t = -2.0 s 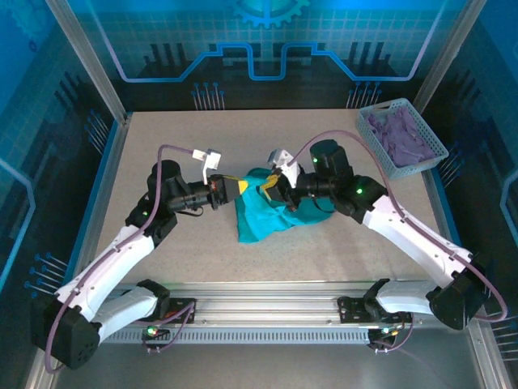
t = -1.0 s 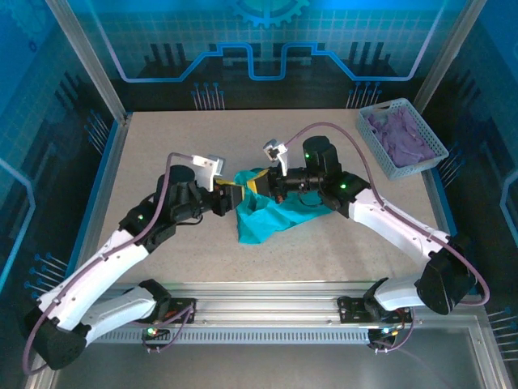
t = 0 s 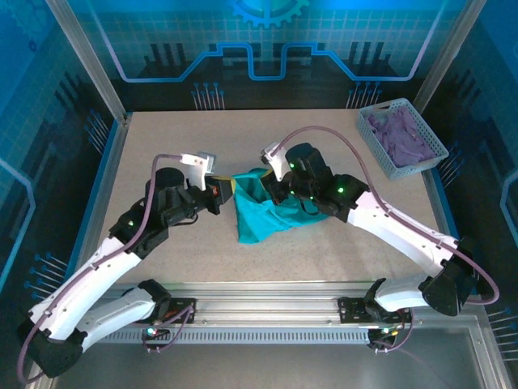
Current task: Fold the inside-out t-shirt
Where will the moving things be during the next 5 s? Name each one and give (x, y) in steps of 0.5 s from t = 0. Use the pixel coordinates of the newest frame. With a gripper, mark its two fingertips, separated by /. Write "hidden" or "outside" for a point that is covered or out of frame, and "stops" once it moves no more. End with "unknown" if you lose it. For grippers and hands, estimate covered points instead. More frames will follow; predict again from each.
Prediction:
teal t-shirt: (275, 203) (276, 207) (273, 214) (271, 216) (270, 195) (261, 152) (261, 169) (261, 186) (261, 199) (262, 202) (264, 203)
robot's left gripper: (234, 181)/(234, 181) (232, 211)/(232, 211) (216, 224)/(232, 224) (235, 190)/(252, 186) (243, 179)/(244, 179) (227, 147)/(228, 147) (216, 206)/(230, 204) (201, 206)/(215, 199) (221, 196)/(233, 190) (230, 192)/(234, 189) (228, 187)/(228, 187)
robot's right gripper: (264, 178)/(264, 177) (264, 216)/(269, 208) (280, 189)/(293, 182) (277, 187)/(289, 184) (288, 144)/(288, 144) (301, 145)/(304, 144) (273, 204)/(287, 195) (237, 194)/(244, 188) (259, 195)/(260, 195) (254, 200)/(264, 194) (245, 185)/(246, 184)

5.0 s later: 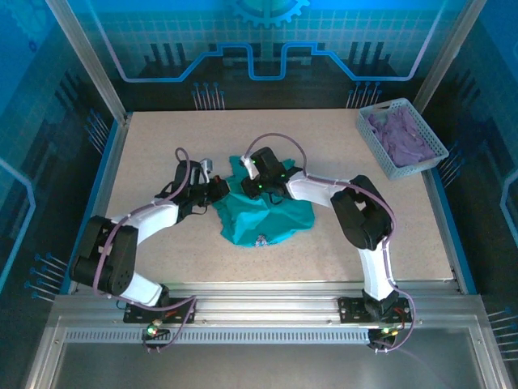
teal t-shirt: (264, 203) (265, 198) (267, 220) (265, 221) (264, 218) (263, 217) (264, 215) (264, 209) (266, 207) (270, 205) (271, 206)
robot's left gripper: (228, 188)/(228, 188) (239, 165)/(239, 165) (273, 173)/(273, 173) (273, 173)/(273, 173) (261, 165)/(261, 165) (259, 165)/(259, 165) (257, 165)/(257, 165) (228, 171)/(241, 168) (239, 198)/(257, 198) (251, 172)/(251, 172) (255, 170)/(255, 170)
robot's right gripper: (245, 185)/(246, 184) (278, 153)/(279, 153) (307, 179)/(319, 173) (256, 223)/(271, 212) (270, 199)/(270, 199) (252, 213)/(263, 205) (258, 206)/(258, 206) (269, 194)/(269, 194) (270, 195)/(270, 195) (290, 189)/(290, 189) (290, 190)/(300, 183)

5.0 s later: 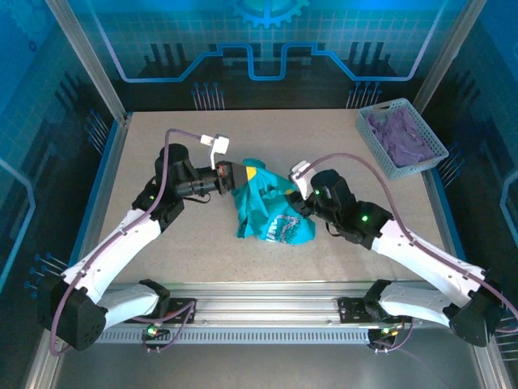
robot's left gripper: (255, 170)/(255, 170) (254, 172)/(255, 173) (226, 168)/(236, 169) (251, 198)/(257, 200) (251, 187)/(260, 189) (263, 181)/(264, 181) (264, 184)/(264, 184) (263, 185)/(263, 185) (256, 185)/(259, 186) (254, 188)/(260, 190) (252, 177)/(252, 177)
robot's right gripper: (289, 191)/(300, 183) (266, 182)/(274, 172) (263, 178)/(263, 177) (262, 175)/(262, 175) (266, 173)/(266, 173) (267, 174)/(267, 174) (279, 175)/(288, 171) (274, 191)/(281, 181) (273, 184)/(273, 183) (271, 179)/(271, 179) (287, 177)/(287, 177)

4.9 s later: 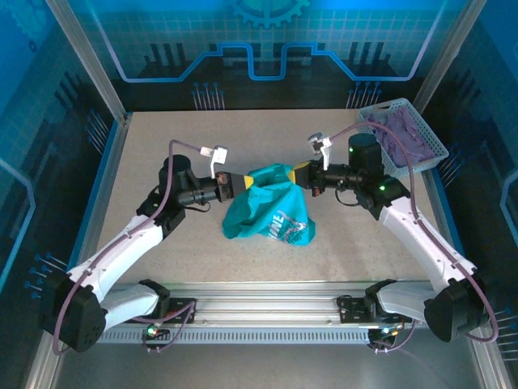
teal t-shirt: (270, 207) (270, 210) (270, 213) stops
robot's left gripper: (252, 180)/(252, 180) (243, 178)/(245, 178) (243, 185)/(259, 192) (247, 178)/(265, 187) (266, 183)/(266, 183) (262, 182)/(262, 182) (262, 185)/(262, 185) (246, 175)/(250, 176) (226, 187)/(242, 191) (234, 188)/(247, 186) (259, 183)/(259, 183)
robot's right gripper: (288, 173)/(288, 173) (284, 180)/(284, 180) (276, 184)/(276, 184) (277, 191)/(277, 191) (284, 179)/(284, 179) (290, 183)/(297, 178) (279, 186)/(290, 174) (266, 190)/(266, 190) (254, 181)/(254, 181) (256, 184)/(256, 184) (273, 178)/(273, 178)

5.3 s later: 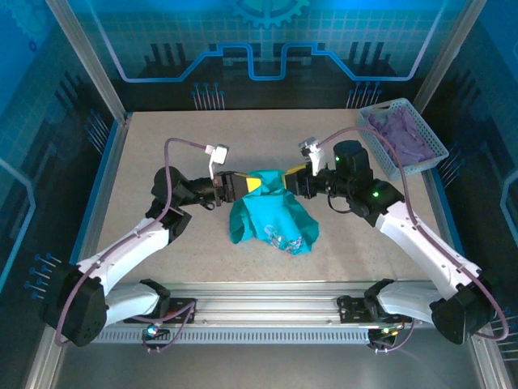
robot's left gripper: (260, 181)/(260, 181) (258, 185)/(258, 185) (257, 187)/(257, 187) (256, 187)/(256, 187) (253, 186)/(253, 187) (230, 184)/(240, 189) (248, 196)/(253, 199) (244, 191)/(245, 191) (227, 182)/(238, 185) (236, 186)/(249, 193) (255, 184)/(255, 184)
robot's right gripper: (283, 177)/(288, 173) (281, 193)/(287, 183) (260, 201)/(262, 195) (260, 195)/(260, 195) (267, 194)/(267, 194) (258, 179)/(258, 179) (257, 175)/(257, 175) (262, 177)/(263, 176) (256, 173)/(256, 173) (252, 170)/(252, 170) (256, 170)/(256, 170)

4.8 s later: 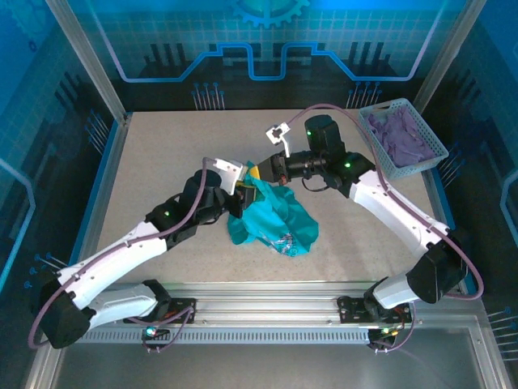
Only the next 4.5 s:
robot's left gripper: (249, 186)/(254, 189) (257, 189)/(257, 189) (253, 190)/(253, 190) (252, 192)/(252, 192) (249, 193)/(249, 194) (248, 194)/(249, 194) (242, 191)/(242, 191) (225, 192)/(237, 195) (220, 185)/(237, 188) (218, 171)/(236, 190)
robot's right gripper: (252, 172)/(252, 172) (262, 170)/(266, 168) (278, 178)/(286, 171) (259, 185)/(270, 171) (271, 171)/(272, 170) (263, 186)/(272, 174) (266, 175)/(266, 175) (257, 175)/(257, 175) stops

